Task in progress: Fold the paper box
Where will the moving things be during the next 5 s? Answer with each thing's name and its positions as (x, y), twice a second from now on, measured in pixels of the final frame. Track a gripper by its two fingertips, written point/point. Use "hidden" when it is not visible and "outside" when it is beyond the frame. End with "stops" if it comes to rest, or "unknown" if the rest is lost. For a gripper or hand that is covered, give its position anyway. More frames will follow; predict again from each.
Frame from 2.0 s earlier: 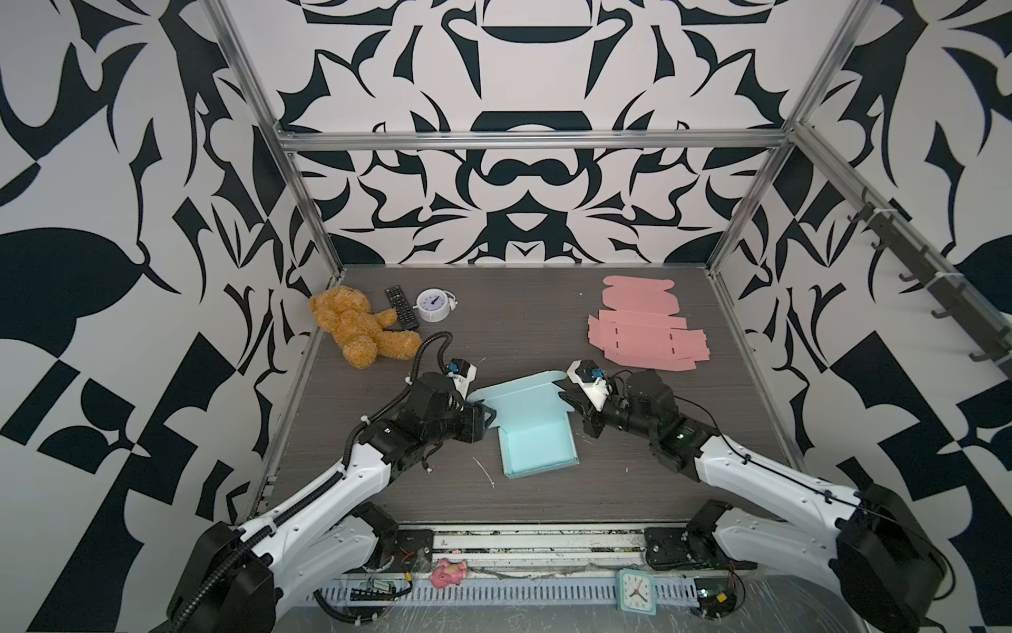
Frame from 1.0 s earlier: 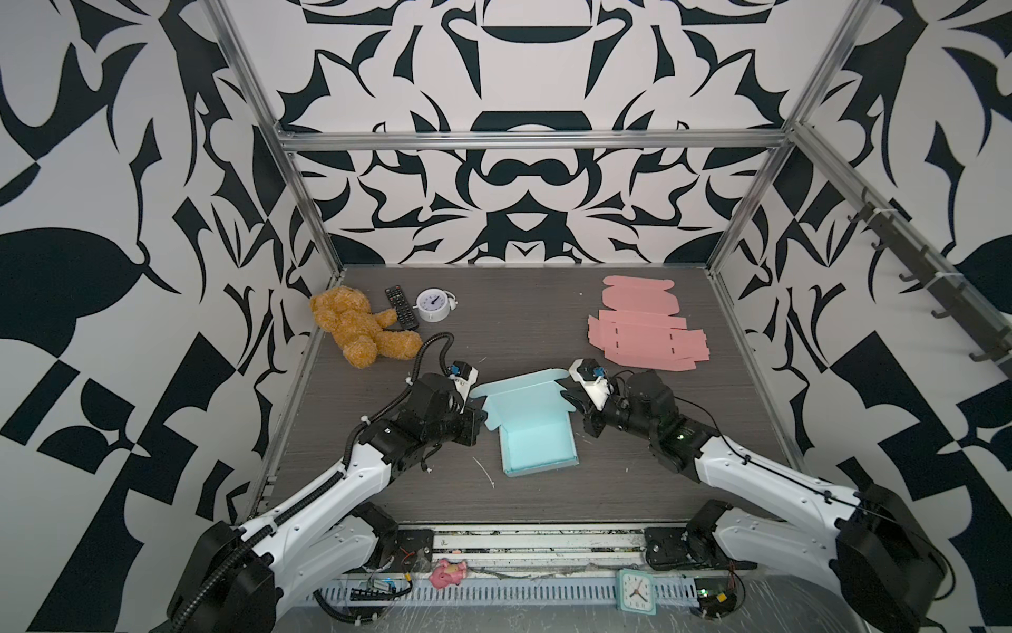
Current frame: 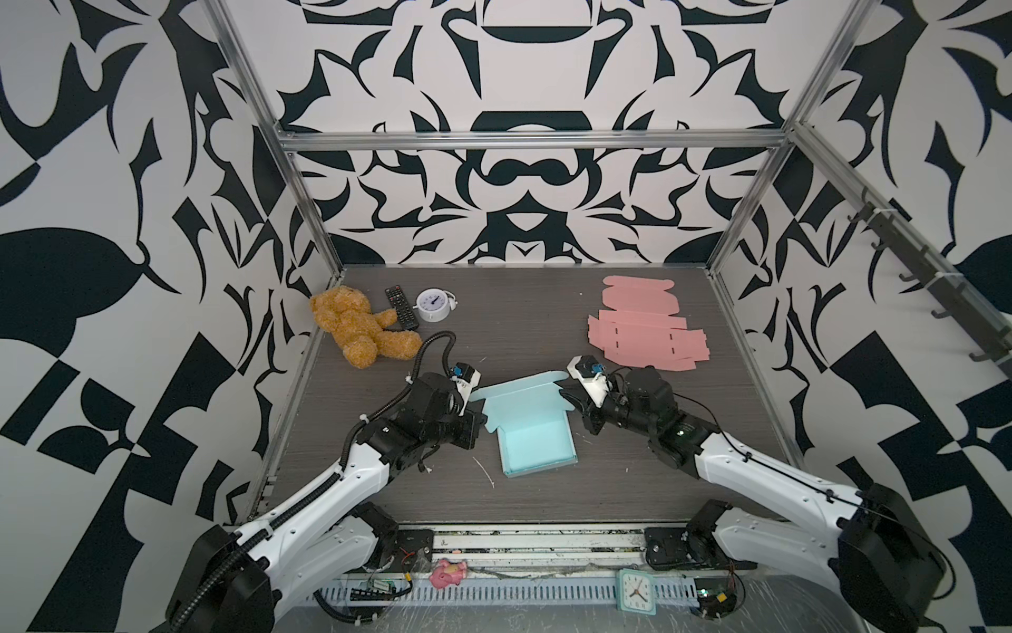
light blue paper box: (531, 423) (530, 423) (519, 416) (519, 412) (519, 408) (519, 405) (522, 408) stops
robot's left gripper: (484, 418)/(485, 419) (483, 417)/(484, 418) (481, 407)/(482, 407) (483, 396)/(484, 396) (485, 396)/(485, 396) (487, 398)/(488, 398) (488, 406)/(490, 407) (491, 409)/(494, 410) (492, 411)/(496, 412) (480, 419)/(502, 427) (464, 428)/(502, 438)
robot's right gripper: (559, 392)/(561, 390) (560, 392)/(560, 392) (551, 392)/(552, 391) (549, 383)/(552, 380) (546, 383)/(550, 380) (545, 384)/(550, 382) (545, 387)/(551, 385) (550, 392)/(555, 389) (555, 403)/(564, 398) (559, 407)/(572, 400) (567, 411)/(585, 401)

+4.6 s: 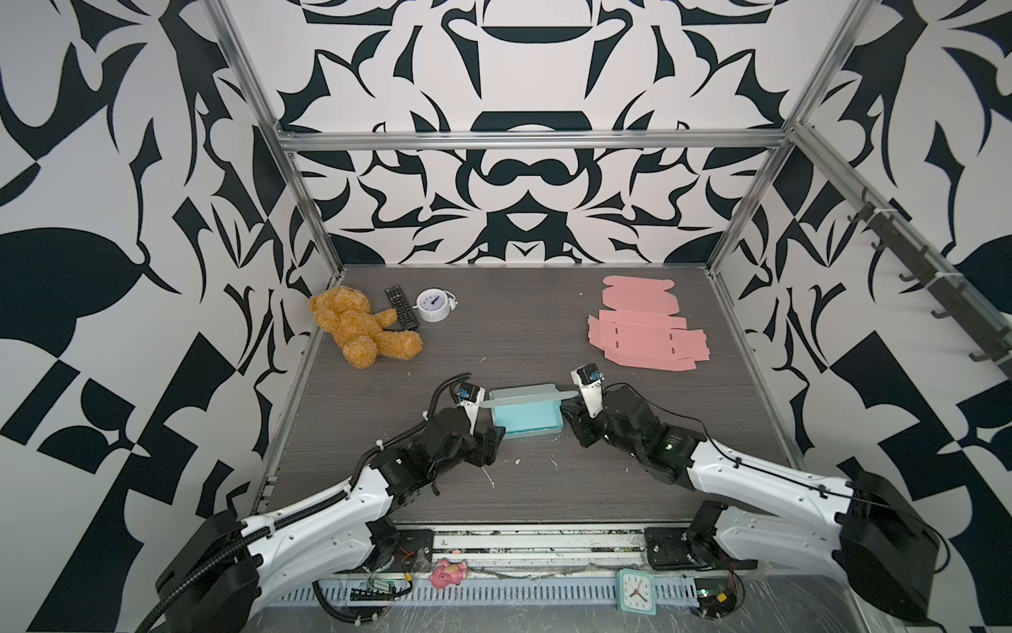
robot's left gripper: (475, 420)/(504, 431) (461, 428)/(499, 438) (462, 408)/(503, 419) (457, 385)/(498, 387) (463, 382)/(501, 383) (471, 381)/(507, 382) (472, 395)/(507, 395) (472, 403)/(506, 402) (472, 409)/(505, 408) (473, 416)/(504, 414) (473, 419)/(503, 418)
robot's right gripper: (560, 409)/(574, 401) (569, 409)/(587, 399) (560, 393)/(580, 383) (547, 375)/(569, 364) (545, 379)/(566, 369) (543, 379)/(563, 369) (545, 385)/(565, 376) (548, 394)/(566, 386) (550, 400)/(568, 393) (550, 406)/(568, 399) (549, 410)/(567, 403)

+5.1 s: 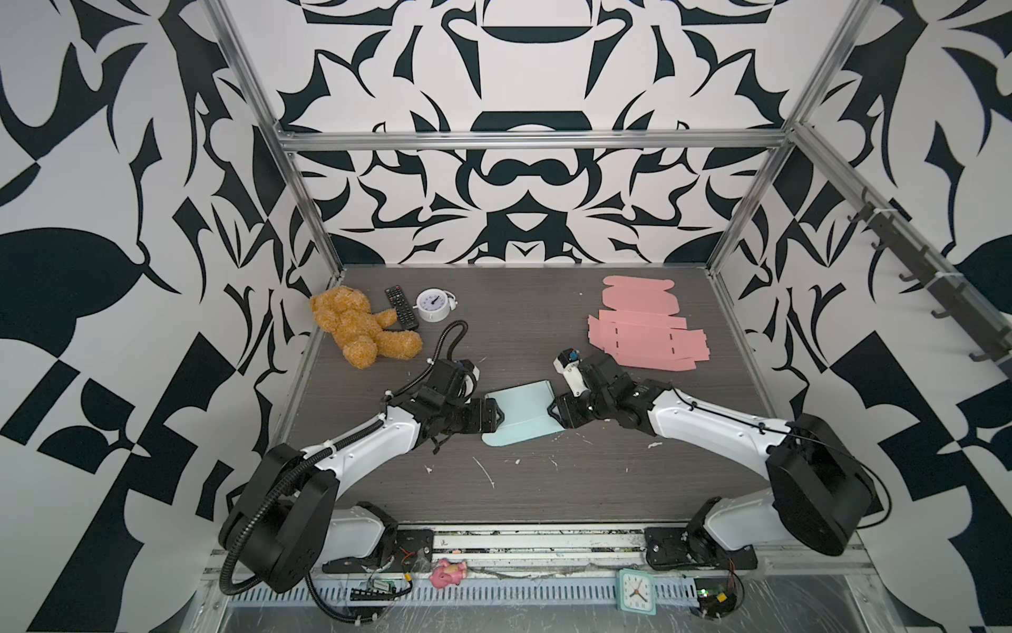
robot's left gripper: (473, 419)/(503, 417) (475, 421)/(502, 419) (477, 424)/(501, 422) (480, 423)/(503, 421) (480, 422)/(503, 420) (475, 412)/(504, 414) (484, 428)/(515, 434) (487, 433)/(517, 437) (487, 440)/(517, 443) (491, 445)/(521, 448) (496, 447)/(525, 450)
robot's right gripper: (549, 411)/(567, 404) (550, 418)/(568, 411) (549, 424)/(566, 416) (547, 426)/(564, 418) (546, 430)/(563, 421) (550, 425)/(570, 416) (547, 439)/(570, 428) (544, 446)/(571, 434) (541, 448)/(569, 435) (537, 451)/(565, 438) (534, 452)/(562, 439)

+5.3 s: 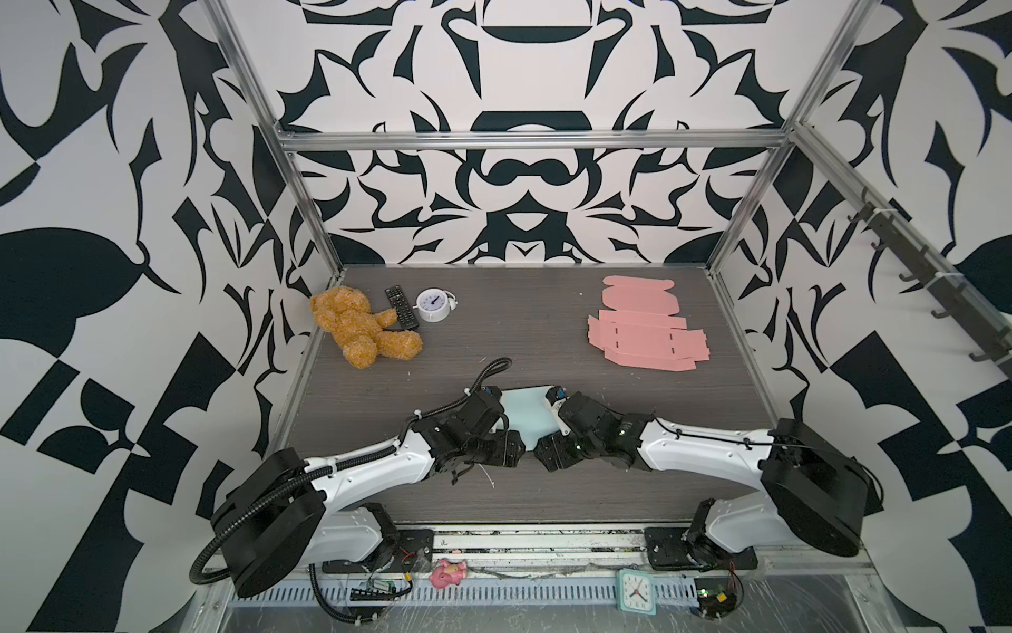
robot's left gripper: (496, 447)/(524, 450) (495, 450)/(520, 453) (494, 449)/(518, 452) (495, 449)/(517, 451) (494, 446)/(519, 448) (487, 439)/(515, 445) (493, 390)/(520, 392) (500, 383)/(524, 384) (501, 390)/(524, 390) (497, 396)/(520, 397) (495, 406)/(517, 406)
robot's right gripper: (535, 454)/(563, 441) (534, 453)/(562, 440) (537, 455)/(565, 441) (540, 454)/(570, 439) (536, 448)/(566, 432) (534, 445)/(565, 428) (536, 443)/(567, 427) (537, 445)/(568, 427) (543, 436)/(574, 420) (547, 431)/(578, 417) (553, 426)/(583, 413)

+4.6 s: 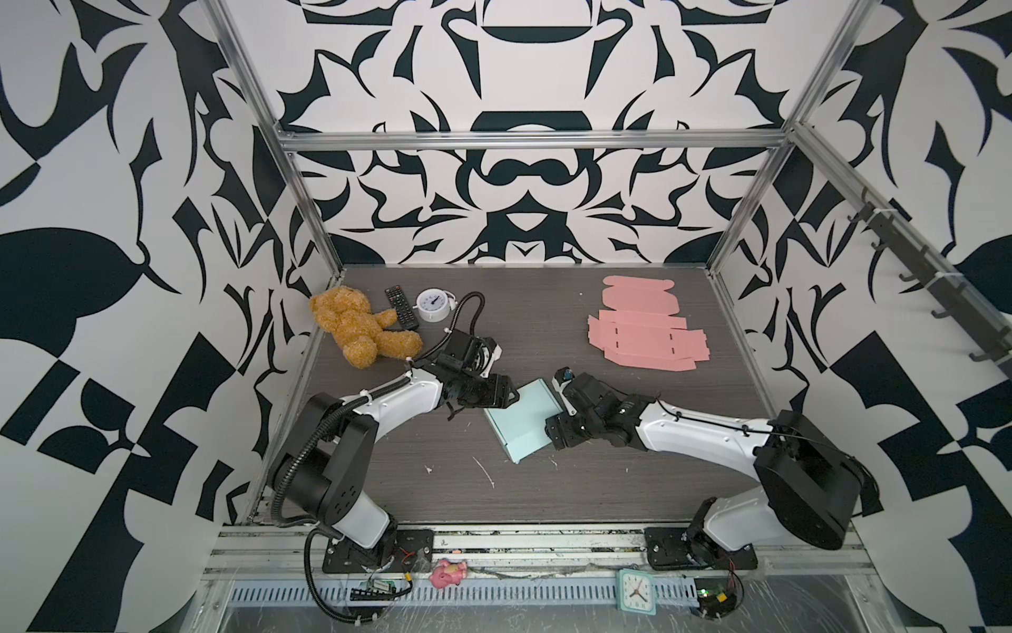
robot's left gripper: (496, 398)/(519, 398) (494, 407)/(517, 407) (494, 408)/(516, 408) (493, 409)/(516, 409) (493, 415)/(515, 414) (492, 417)/(514, 416) (493, 416)/(513, 415) (492, 415)/(513, 414) (491, 421)/(511, 420) (484, 426)/(511, 426) (481, 434)/(506, 434)
robot's right gripper: (548, 430)/(579, 416) (555, 424)/(584, 412) (553, 434)/(567, 426) (547, 444)/(557, 437) (543, 446)/(552, 440) (541, 448)/(551, 442) (535, 451)/(545, 444) (531, 451)/(542, 444) (535, 450)/(545, 444) (537, 445)/(544, 440) (538, 452)/(544, 449)

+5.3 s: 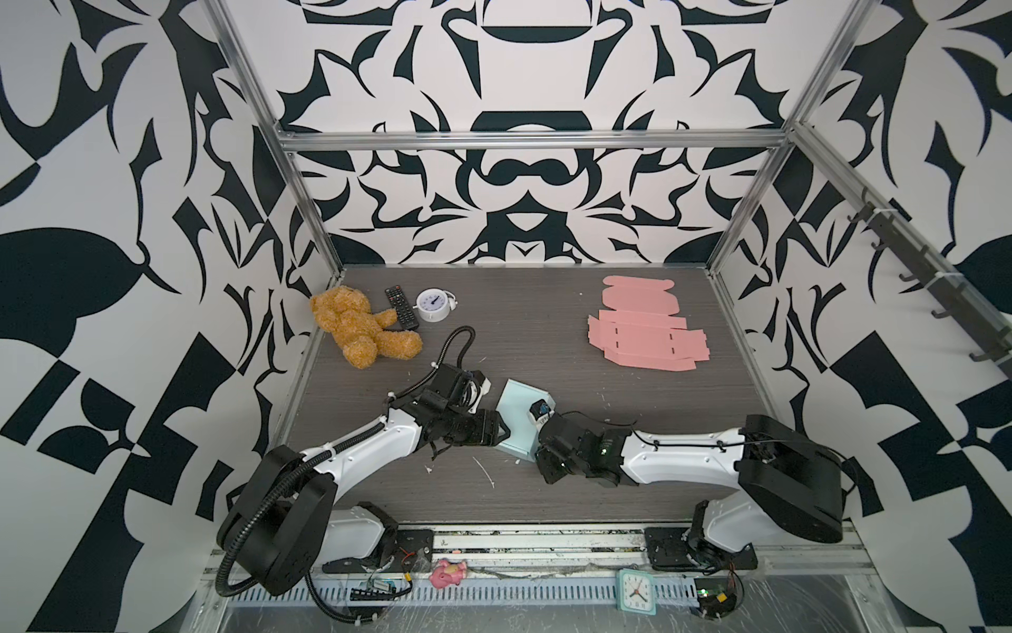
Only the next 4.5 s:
robot's left gripper: (485, 435)/(509, 435) (486, 441)/(508, 440) (487, 443)/(510, 443) (488, 443)/(510, 442) (489, 444)/(511, 443) (489, 448)/(513, 448) (482, 436)/(510, 435) (485, 410)/(511, 406) (492, 402)/(517, 398) (496, 404)/(520, 399)
robot's right gripper: (537, 457)/(542, 453) (537, 459)/(542, 455) (535, 459)/(540, 456) (531, 462)/(537, 459) (533, 467)/(540, 463) (539, 463)/(547, 458) (556, 445)/(564, 442) (561, 429)/(567, 427) (563, 425)/(568, 424) (557, 412)/(561, 411)

